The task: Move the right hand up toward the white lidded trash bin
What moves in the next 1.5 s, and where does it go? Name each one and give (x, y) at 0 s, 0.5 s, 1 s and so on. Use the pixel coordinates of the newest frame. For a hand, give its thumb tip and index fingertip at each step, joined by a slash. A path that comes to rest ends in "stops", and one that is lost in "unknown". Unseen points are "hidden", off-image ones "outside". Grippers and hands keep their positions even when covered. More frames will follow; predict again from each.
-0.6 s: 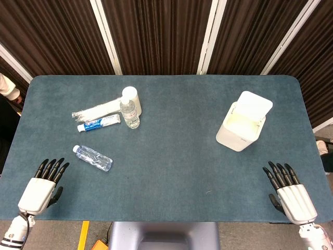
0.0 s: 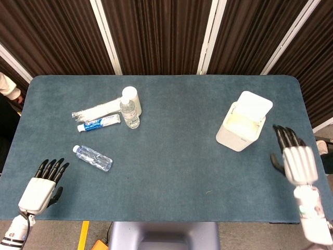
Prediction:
white trash bin lid: (253, 106) (253, 106) (250, 109) (243, 120)
right robot hand: (272, 154)/(274, 126) (272, 116)/(272, 95) (263, 113)/(262, 95) (258, 123)/(256, 105)

